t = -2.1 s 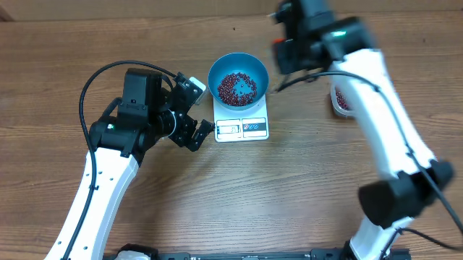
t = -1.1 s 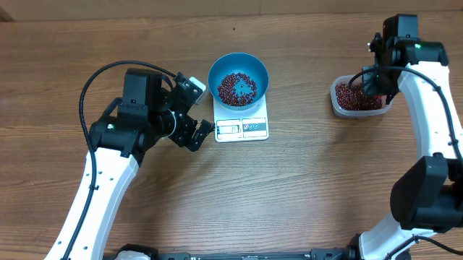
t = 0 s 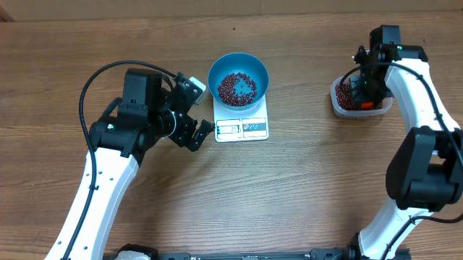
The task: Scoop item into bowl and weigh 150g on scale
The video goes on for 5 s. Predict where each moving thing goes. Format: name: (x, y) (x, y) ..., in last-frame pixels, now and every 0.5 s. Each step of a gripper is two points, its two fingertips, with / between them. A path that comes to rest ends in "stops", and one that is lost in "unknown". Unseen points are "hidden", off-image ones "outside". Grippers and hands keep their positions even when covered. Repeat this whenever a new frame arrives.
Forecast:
red measuring scoop: (367, 101) (360, 98) (357, 95) (371, 95) (373, 91) (362, 84) (348, 76) (323, 74) (289, 75) (255, 76) (248, 73)
robot's right gripper: (360, 98)/(360, 98) (356, 99)/(356, 99) (360, 95)/(360, 95) (381, 97)/(381, 97) (386, 96)/(386, 96) (385, 89)/(385, 89) (378, 85)/(378, 85) (327, 81)/(327, 81) (287, 77)/(287, 77) (262, 78)/(262, 78) (257, 77)/(257, 77)

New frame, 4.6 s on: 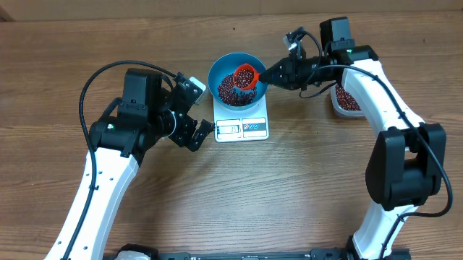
red measuring scoop: (248, 77) (248, 72) (249, 67) (248, 65) hidden (293, 60) (376, 65) (376, 92) (367, 97) (362, 97) (357, 97)
robot's right gripper: (262, 79)/(262, 79) (256, 76)/(256, 76) (253, 72)/(253, 72) (252, 74)/(252, 74) (250, 74)/(250, 74) (291, 60)/(291, 60) (391, 74)/(391, 74) (379, 93)/(379, 93) (370, 98)/(370, 98) (359, 100)/(359, 100) (352, 101)/(352, 101)

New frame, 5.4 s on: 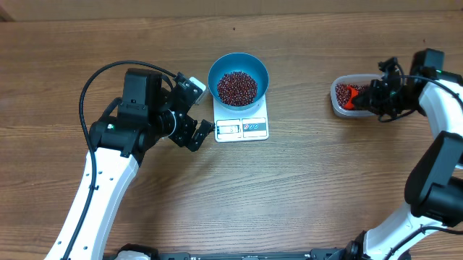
red measuring scoop: (353, 97) (362, 96) (372, 89) (359, 79) (305, 78) (261, 69) (247, 69) (245, 70) (250, 63) (248, 61) hidden
robot's right gripper: (352, 101)/(352, 101) (373, 101)/(373, 101) (382, 96)/(382, 96) (376, 86)/(376, 86) (318, 86)/(318, 86) (274, 76)/(274, 76) (256, 73)/(256, 73) (256, 76)/(257, 76) (256, 69)/(256, 69) stops

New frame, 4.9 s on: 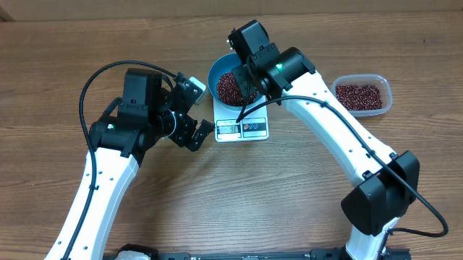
red measuring scoop: hidden (290, 43) (382, 58) (379, 71) (377, 79) (376, 83) (374, 85) (371, 89) (370, 91) (368, 91) (366, 90)
robot's right gripper: (253, 73)/(253, 73) (296, 55)/(296, 55) (385, 70)/(385, 70) (384, 79)/(384, 79) (381, 81)/(381, 81) (373, 82)/(373, 82) (378, 83)/(378, 83) (373, 88)/(373, 88) (375, 89)/(375, 89) (370, 89)/(370, 89) (367, 88)/(367, 88)

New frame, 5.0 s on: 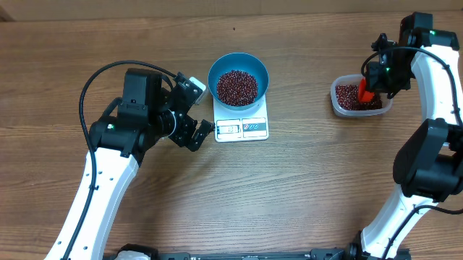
red measuring scoop: (366, 90) (358, 93) (353, 94) (357, 92) (375, 86) (354, 75) (299, 70) (264, 58) (249, 52) stops
robot's right gripper: (367, 88)/(367, 88) (360, 92)/(360, 92) (354, 93)/(354, 93) (366, 91)/(366, 91) (391, 89)/(391, 89) (366, 78)/(366, 78) (310, 74)/(310, 74) (275, 59)/(275, 59) (260, 54)/(260, 54) (257, 59)/(257, 59) (257, 59)/(257, 59)

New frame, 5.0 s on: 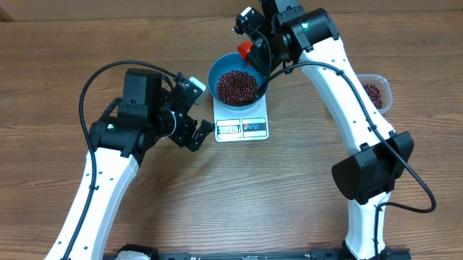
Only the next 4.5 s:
red measuring scoop: (247, 51) (245, 49) (245, 45) (294, 40) (365, 47) (360, 70) (356, 92) (358, 92) (360, 92) (365, 91)
robot's right gripper: (257, 59)/(257, 59) (255, 58)/(255, 58) (255, 52)/(255, 52) (298, 32)/(298, 32) (384, 63)/(384, 63) (366, 88)/(366, 88) (360, 93)/(360, 93) (350, 95)/(350, 95) (362, 94)/(362, 94) (375, 92)/(375, 92)

